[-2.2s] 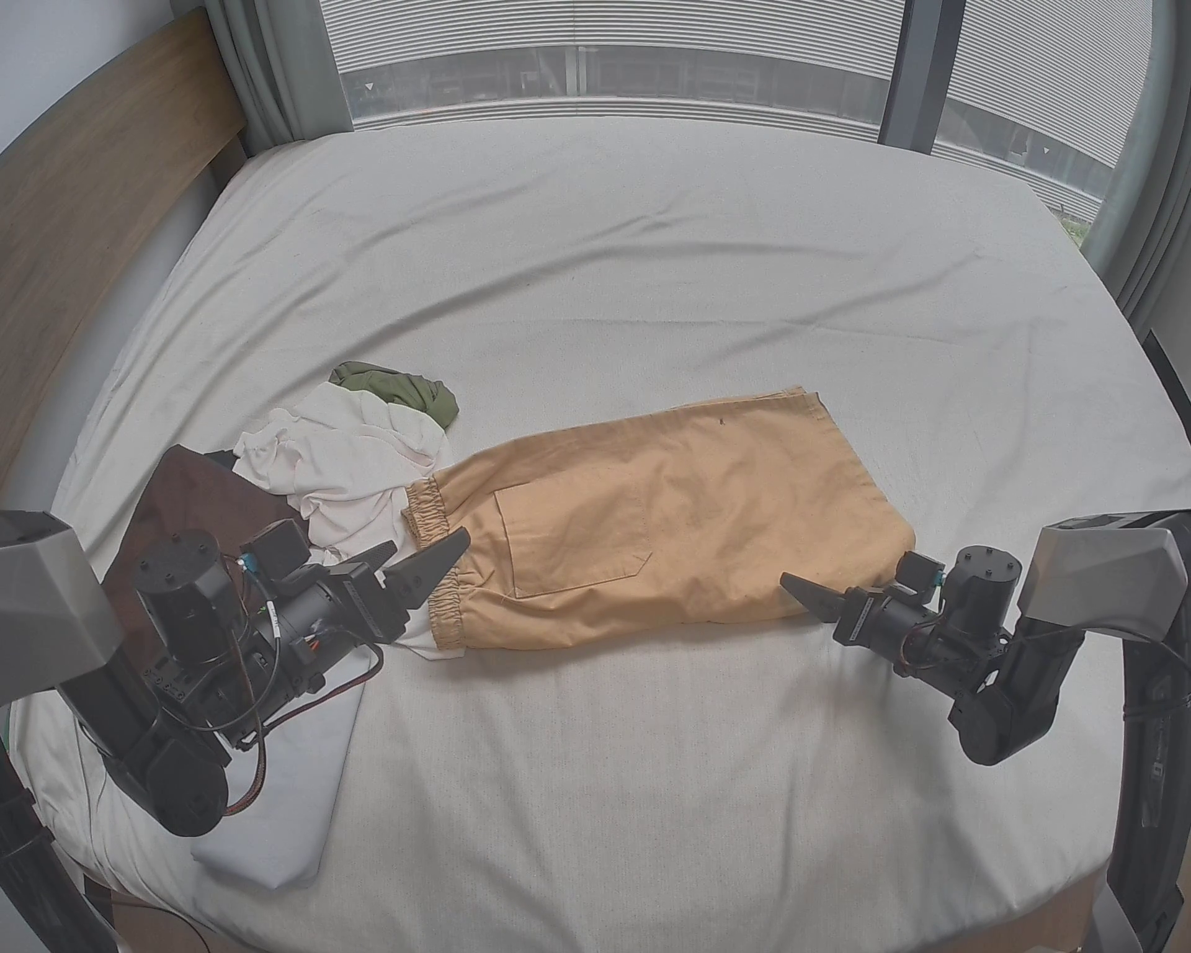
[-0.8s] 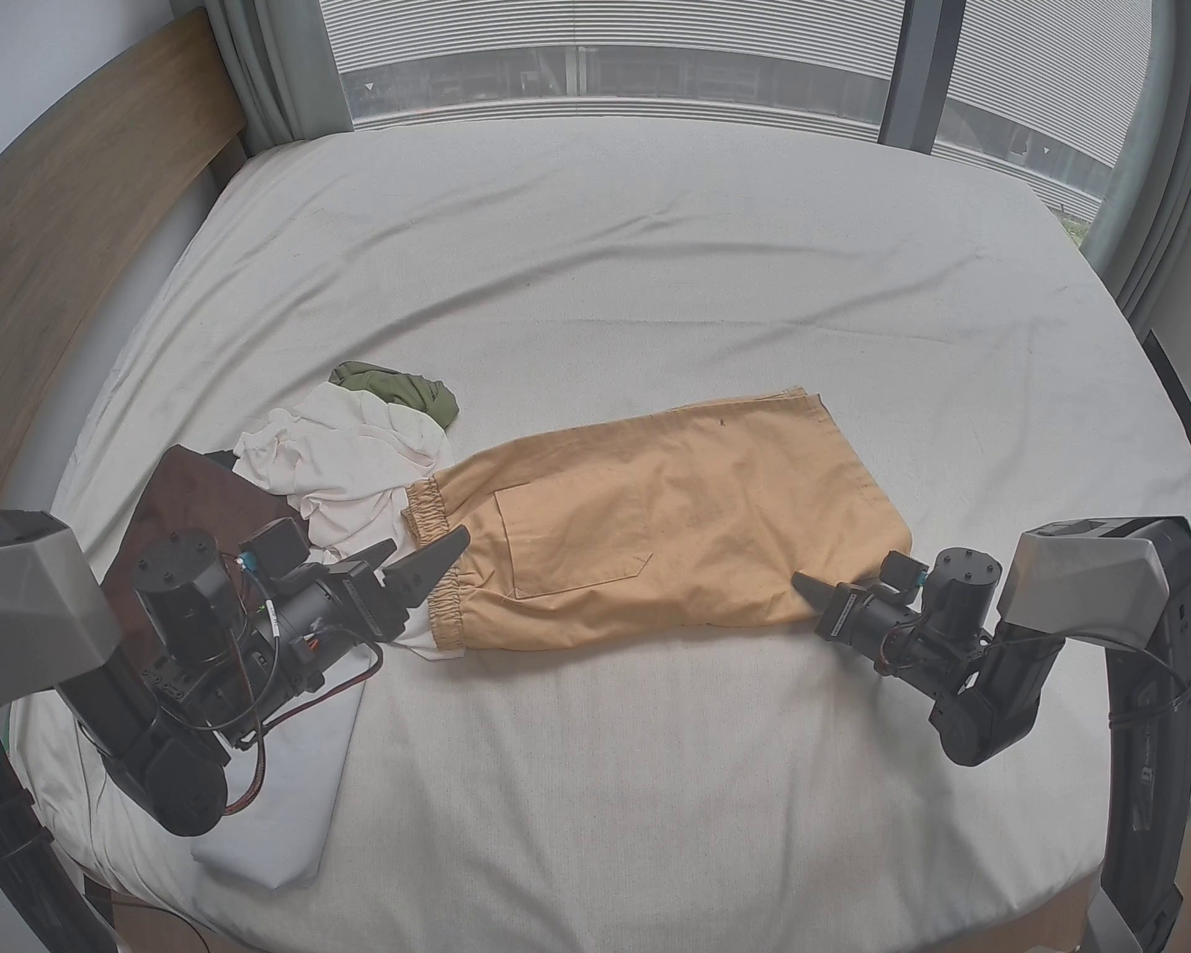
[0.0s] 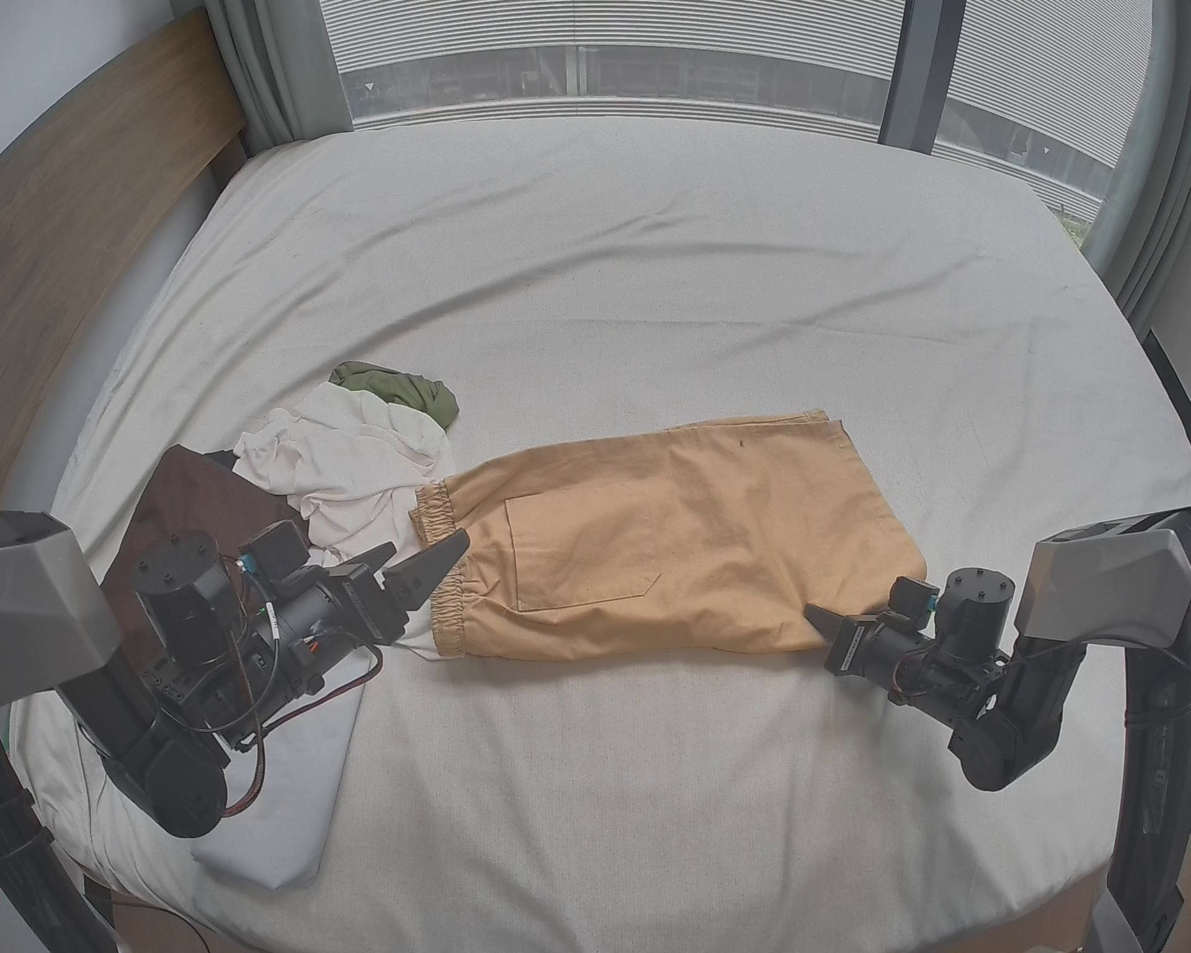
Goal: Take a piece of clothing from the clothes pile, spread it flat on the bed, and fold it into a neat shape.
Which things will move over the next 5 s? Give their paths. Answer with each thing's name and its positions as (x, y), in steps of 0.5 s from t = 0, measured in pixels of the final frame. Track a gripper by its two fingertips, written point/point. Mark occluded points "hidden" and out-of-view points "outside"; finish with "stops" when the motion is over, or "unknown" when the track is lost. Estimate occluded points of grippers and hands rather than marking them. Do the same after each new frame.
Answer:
tan shorts: (676, 542) (697, 570) (716, 609) (732, 639) (747, 665) (757, 683) stops
robot's left gripper: (393, 546)/(463, 537) (394, 548)/(464, 539) (395, 550)/(464, 542) (395, 551)/(464, 543) (395, 551)/(465, 543) (395, 550)/(464, 541) (395, 551)/(465, 542) (395, 549)/(465, 541) (404, 572)/(473, 567) (429, 646)/(500, 650) (462, 692)/(534, 699)
robot's right gripper: (811, 608)/(815, 608) (831, 645)/(835, 644) (848, 696)/(852, 694) (871, 751)/(875, 750) (880, 760)/(884, 759) (892, 782)/(896, 781) (862, 783)/(921, 766) (928, 701)/(994, 695) (966, 610)/(1029, 611) (900, 499)/(959, 496) (888, 502)/(947, 497)

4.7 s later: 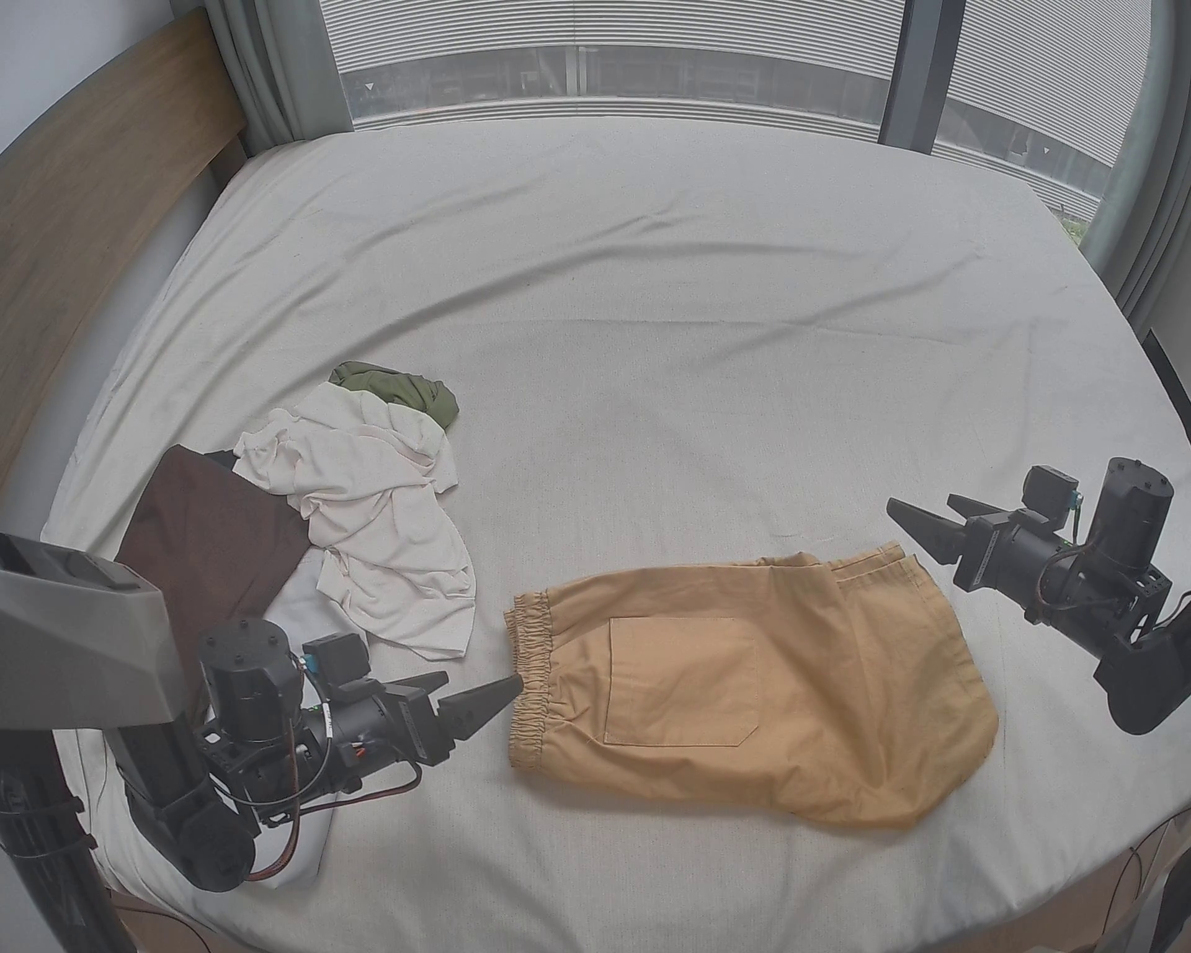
tan shorts: (759, 687) (759, 687) (759, 687) (759, 687) (759, 687) (742, 691) (712, 698) (683, 705) (655, 709) (653, 707) (687, 705)
robot's left gripper: (448, 677)/(520, 684) (470, 696)/(542, 703) (481, 690)/(553, 694) (509, 690)/(582, 689) (538, 681)/(608, 672) (545, 690)/(554, 688) (486, 692)/(495, 689) (439, 701)/(448, 698) (406, 698)/(415, 694) (417, 677)/(425, 674) (509, 638)/(519, 635)
robot's right gripper: (892, 499)/(951, 495) (883, 503)/(943, 497) (876, 510)/(936, 502) (868, 512)/(928, 503) (866, 512)/(927, 503) (864, 514)/(925, 505) (862, 524)/(923, 514) (853, 541)/(915, 529) (851, 546)/(912, 533) (851, 530)/(911, 513) (846, 533)/(906, 515)

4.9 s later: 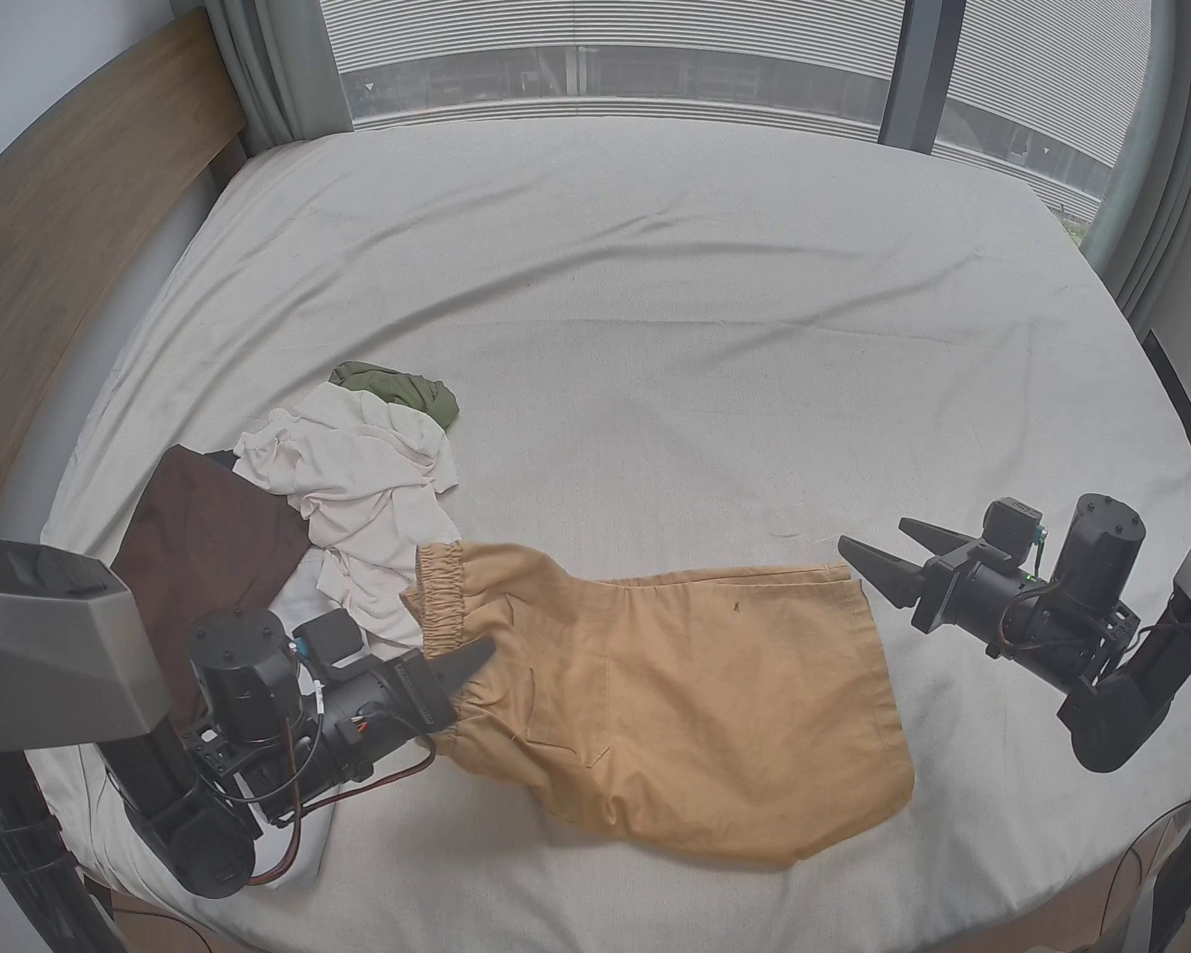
tan shorts: (681, 705) (712, 704) (742, 702) (756, 702) (767, 704) (772, 705) (774, 713) (779, 715) stops
robot's left gripper: (490, 643)/(499, 640) (575, 629)/(584, 626) (659, 631)/(670, 629) (726, 645)/(737, 644) (793, 651)/(804, 649) (831, 663)/(843, 661) (823, 684)/(839, 682) (775, 686)/(861, 674) (705, 670)/(794, 662) (572, 616)/(656, 614) (472, 621)/(554, 644)
robot's right gripper: (845, 536)/(905, 518) (865, 506)/(922, 490) (875, 496)/(931, 479) (876, 492)/(932, 476) (876, 490)/(933, 473) (879, 484)/(935, 468) (880, 480)/(936, 466) (880, 482)/(935, 467) (876, 494)/(933, 479) (872, 514)/(929, 497) (882, 596)/(939, 580)

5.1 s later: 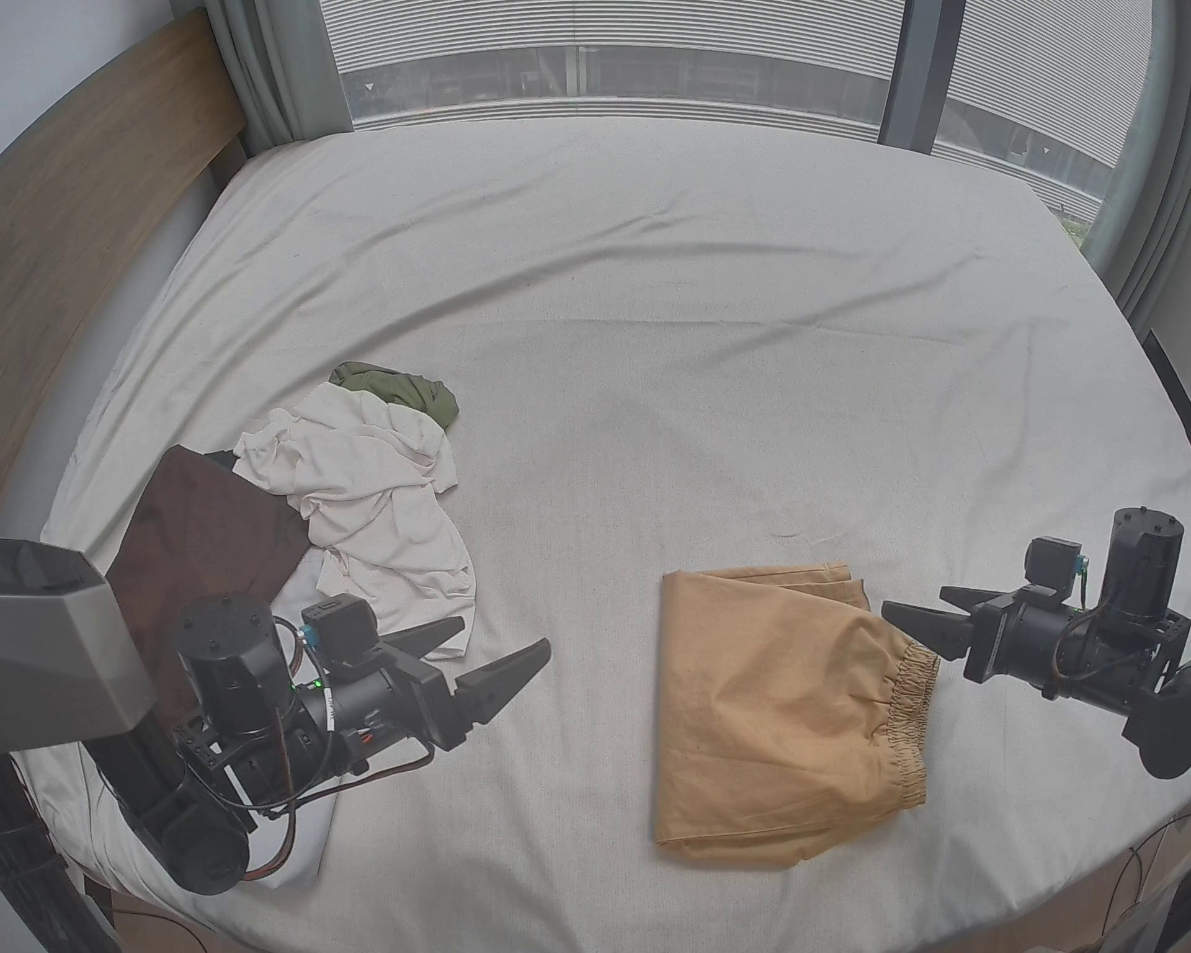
robot's left gripper: (456, 622)/(539, 650) (406, 636)/(490, 694) (400, 656)/(479, 720) (400, 666)/(478, 730) (406, 678)/(483, 743) (405, 685)/(482, 750) stops
robot's right gripper: (892, 604)/(949, 589) (930, 630)/(987, 617) (928, 696)/(987, 676) (906, 759)/(964, 738) (887, 779)/(942, 761) (864, 790)/(914, 772) (846, 784)/(893, 764) (824, 782)/(870, 768) (842, 783)/(850, 780) (826, 741)/(836, 735) (814, 730)/(822, 722)

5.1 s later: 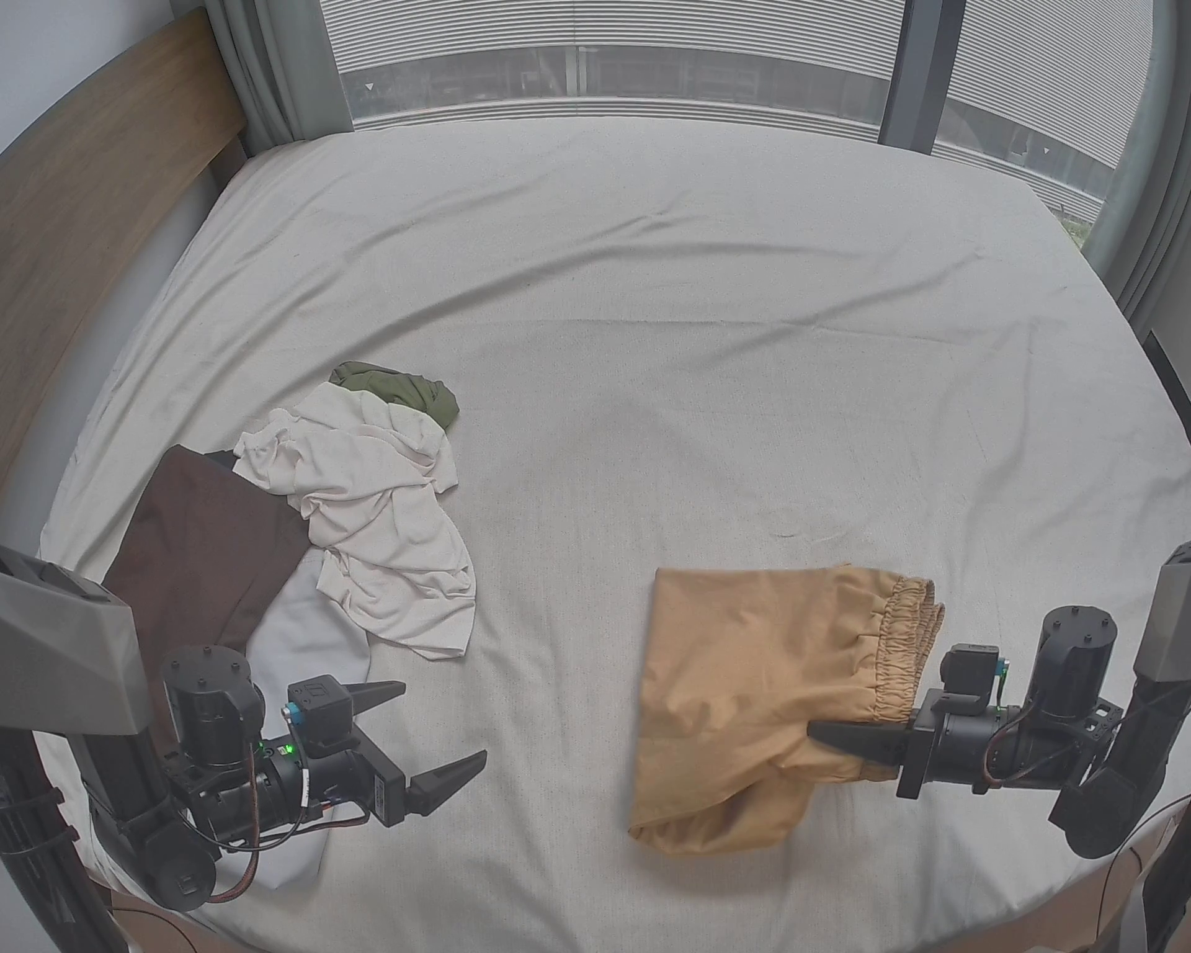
tan shorts: (770, 696) (762, 651) (754, 605) (736, 535) (718, 465) (698, 401) (675, 357) (671, 328) (692, 375) (690, 407) (688, 439)
robot's right gripper: (812, 714)/(820, 706) (816, 621)/(823, 614) (795, 572)/(802, 567) (769, 480)/(777, 480) (756, 395)/(764, 399) (733, 338)/(742, 344) (698, 306)/(708, 312) (699, 259)/(709, 265) (699, 375)/(710, 378) (698, 468)/(711, 469) (672, 499)/(729, 504)

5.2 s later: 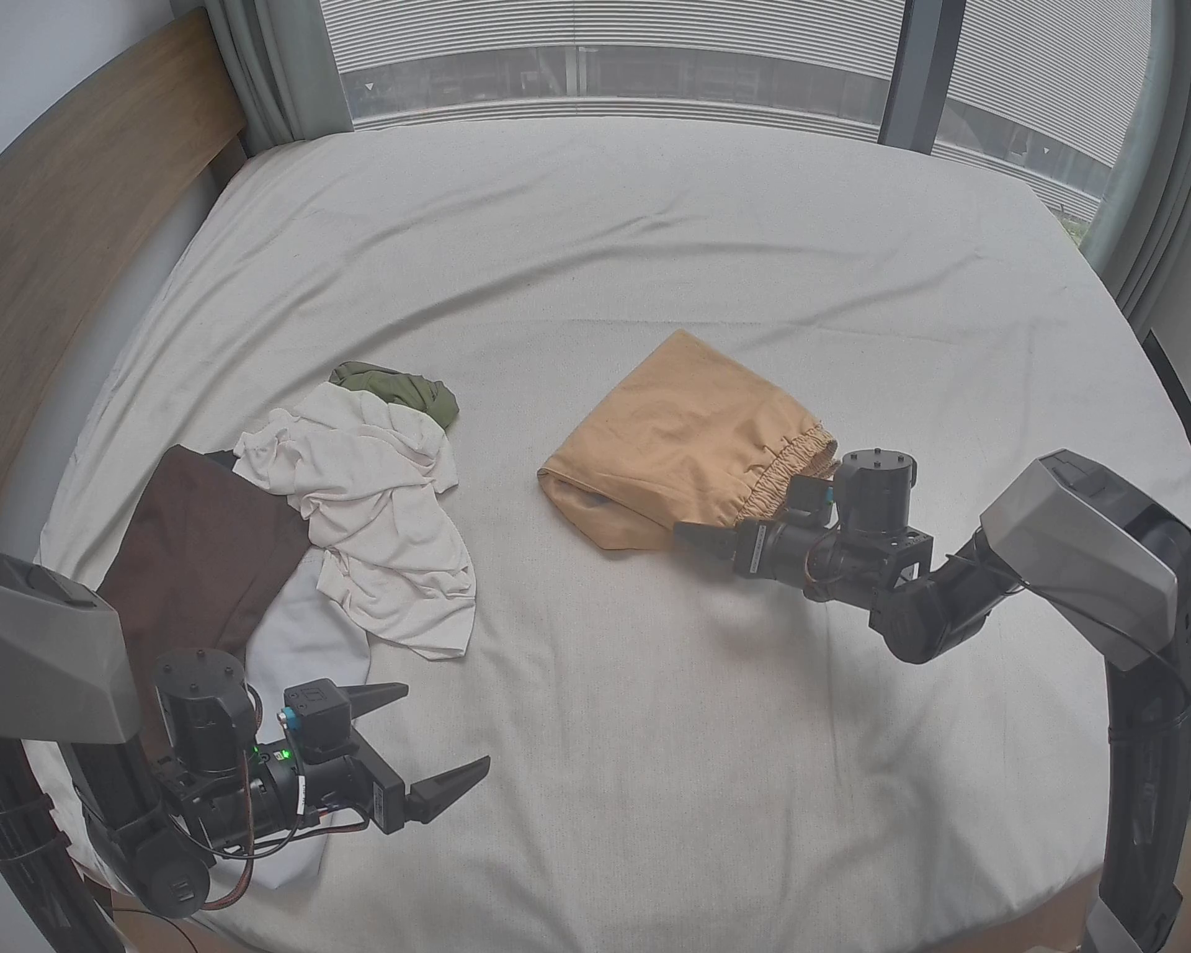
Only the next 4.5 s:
robot's left gripper: (407, 689)/(485, 760) (406, 685)/(484, 755) (412, 642)/(496, 720) (392, 594)/(487, 692) (309, 583)/(409, 698) (175, 609)/(274, 715) (96, 745)/(191, 853) (50, 762)/(144, 847) (37, 778)/(125, 827) (26, 780)/(104, 816)
robot's right gripper: (681, 531)/(742, 533) (725, 574)/(791, 563) (799, 595)/(863, 566) (902, 614)/(960, 551) (1013, 677)/(1067, 597) (1095, 750)/(1142, 647) (1144, 793)/outside (1149, 785)/outside (1127, 791)/(1187, 750) (1127, 791)/(1187, 751)

